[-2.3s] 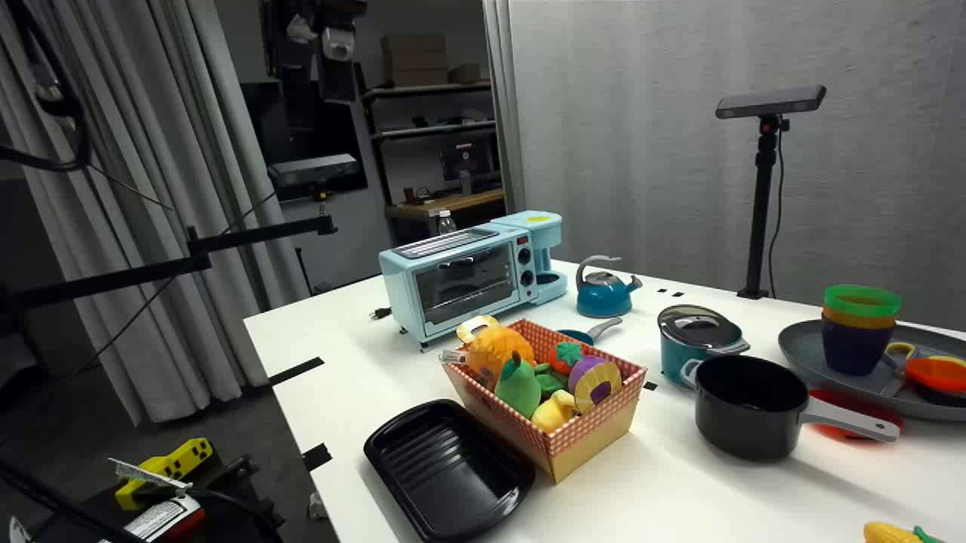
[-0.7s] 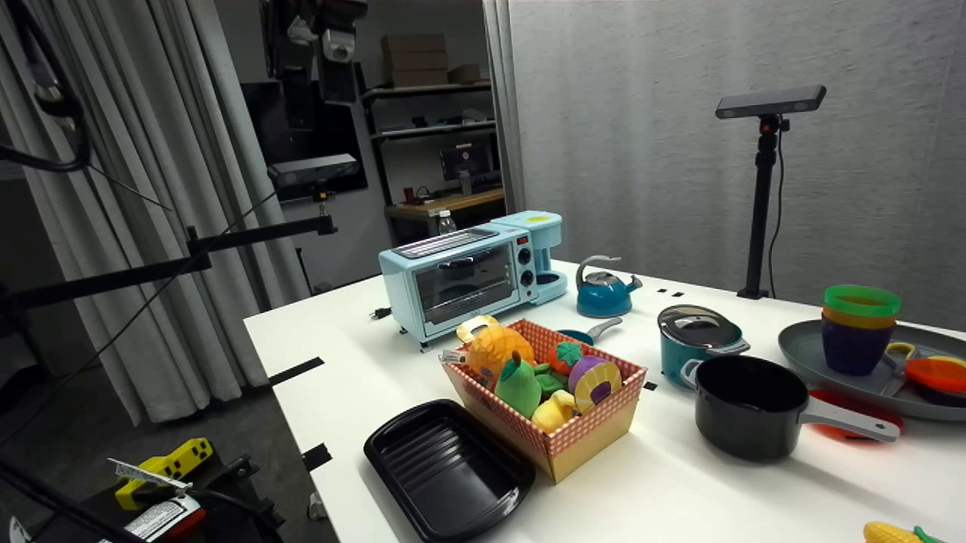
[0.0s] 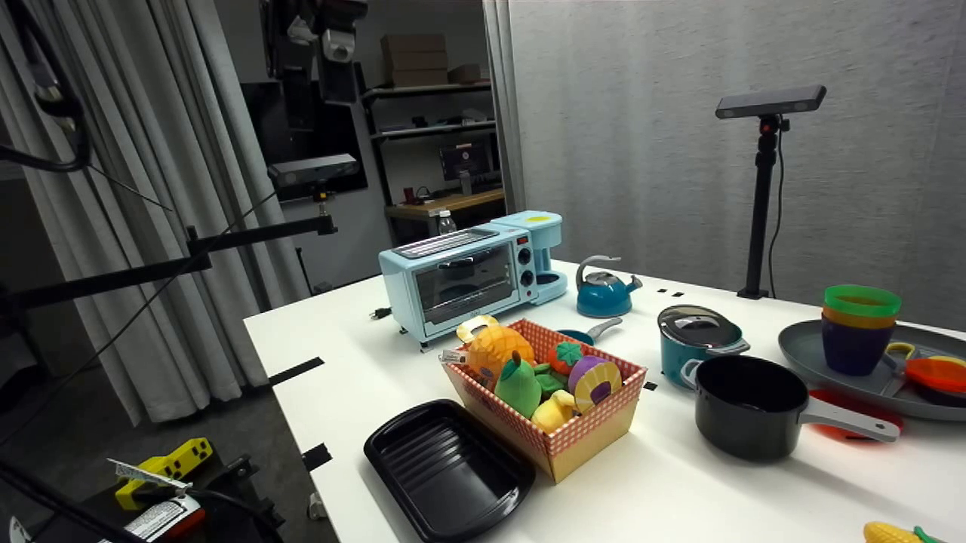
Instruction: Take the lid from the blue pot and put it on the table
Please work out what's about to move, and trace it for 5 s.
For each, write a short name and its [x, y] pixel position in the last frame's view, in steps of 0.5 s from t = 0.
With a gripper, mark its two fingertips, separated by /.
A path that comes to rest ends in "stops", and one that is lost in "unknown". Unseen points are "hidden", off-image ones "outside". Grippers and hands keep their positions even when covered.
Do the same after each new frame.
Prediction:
gripper: [340, 98]/[305, 127] [341, 100]/[305, 127] [340, 109]/[305, 131] [339, 112]/[305, 132] [339, 111]/[306, 132] [349, 105]/[327, 129] [380, 109]/[365, 130] [379, 114]/[367, 134] [378, 114]/[367, 134] [378, 118]/[366, 137] [378, 125]/[366, 140]

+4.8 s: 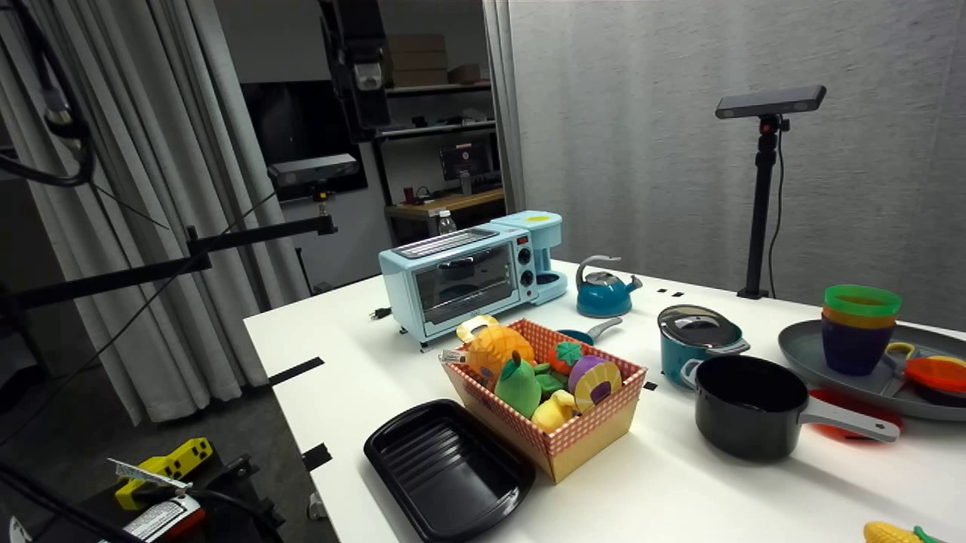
gripper: [378, 123]/[367, 140] [396, 160]/[384, 165] [423, 236]/[413, 228] [425, 236]/[414, 228] [453, 237]/[438, 229] [460, 241]/[444, 232] [459, 243]/[443, 235] [500, 245]/[473, 235] [571, 248]/[537, 239] [600, 241]/[563, 233] [605, 247]/[569, 238]

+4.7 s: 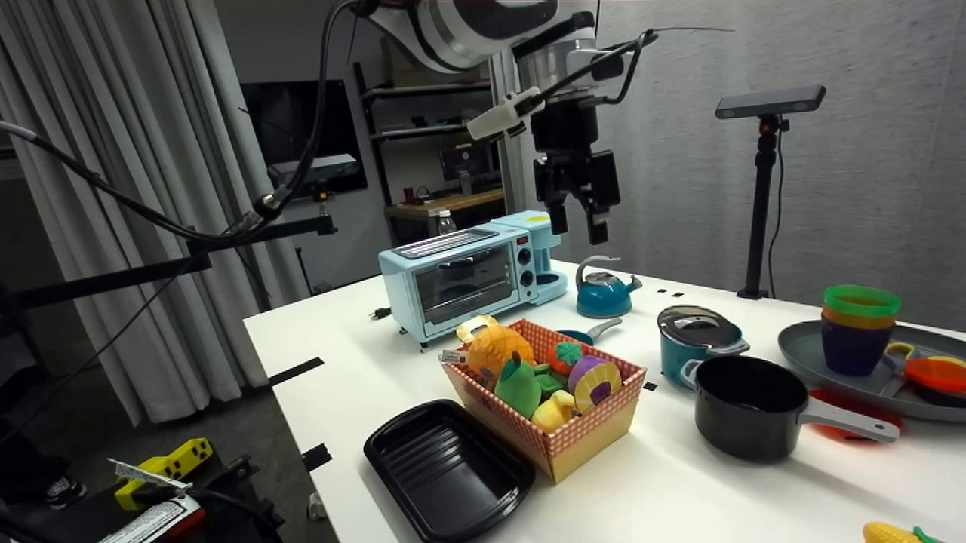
gripper: [600, 242]/[563, 234] [630, 251]/[594, 241] [683, 276]/[645, 260] [679, 298]/[644, 277] [683, 298]/[648, 277] [702, 313]/[666, 289] [719, 333]/[682, 306] [720, 337]/[699, 322] [721, 337]/[696, 318] [726, 333]/[687, 304] [682, 326]/[651, 298]

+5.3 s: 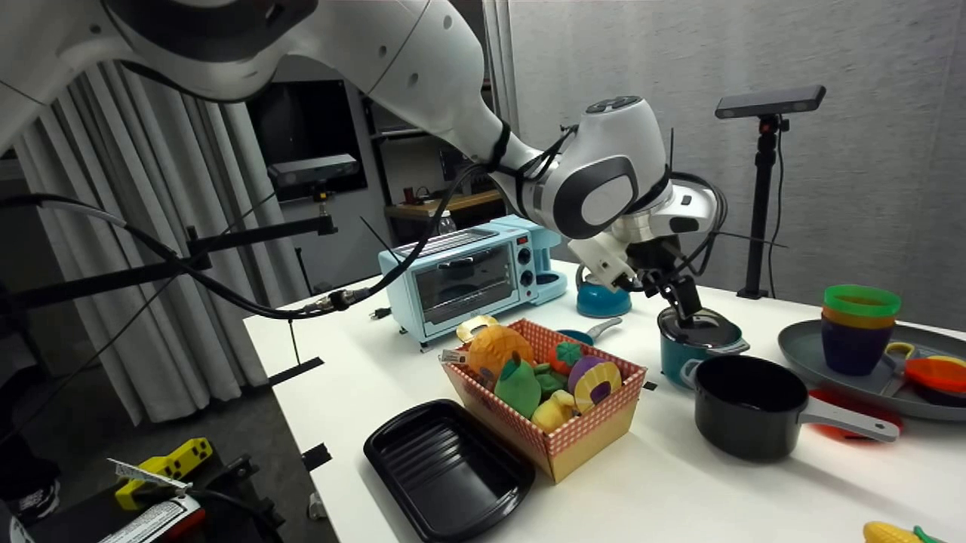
gripper: [684, 324]/[653, 296] [716, 328]/[680, 298] [713, 339]/[678, 308] [693, 334]/[669, 313] [680, 330]/[675, 326] [674, 323]/[674, 322] [703, 304]/[702, 304] [721, 310]/[713, 305] [726, 319]/[695, 298] [723, 326]/[686, 298] [719, 334]/[690, 307]

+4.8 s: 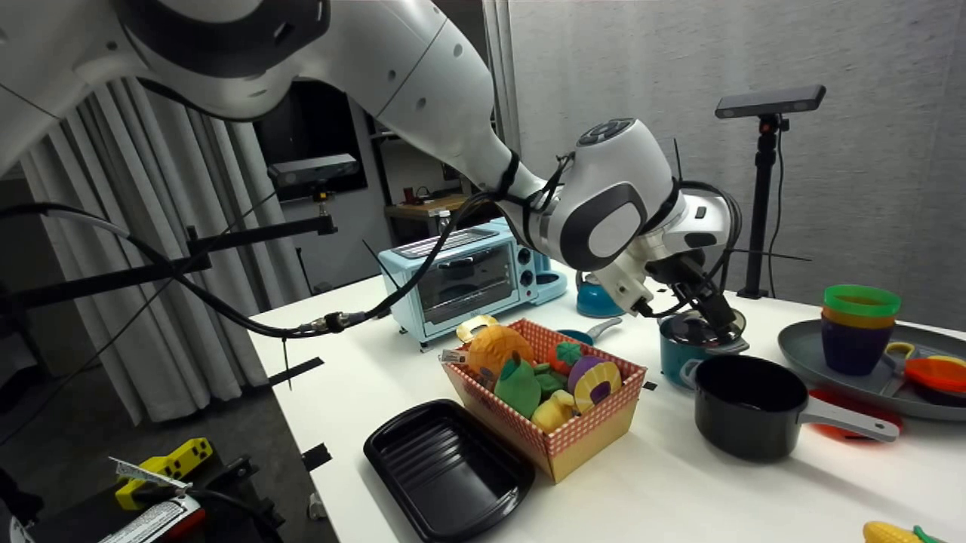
gripper: [721, 332]/[686, 302] [715, 328]/[697, 311] [710, 312]/[709, 312] [711, 316]/[711, 316] [730, 293]/[729, 292] [720, 302]/[720, 301] [706, 310]/[706, 310] [702, 303]/[702, 303] [688, 310]/[687, 310] [691, 310]/[686, 308] [695, 314]/[681, 307]

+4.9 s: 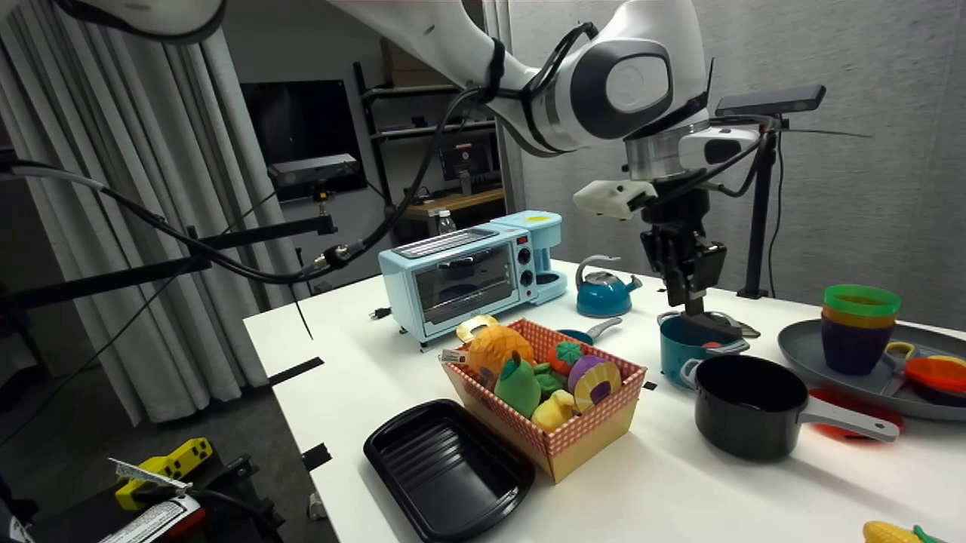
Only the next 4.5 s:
gripper: [696, 314]/[679, 306] [683, 319]/[683, 319] [672, 340]/[671, 340] [687, 333]/[686, 333] [695, 337]/[695, 337] [719, 323]/[718, 323] [729, 316]/[729, 315] [736, 307]/[735, 307] [738, 314]/[738, 314] [721, 332]/[720, 332]

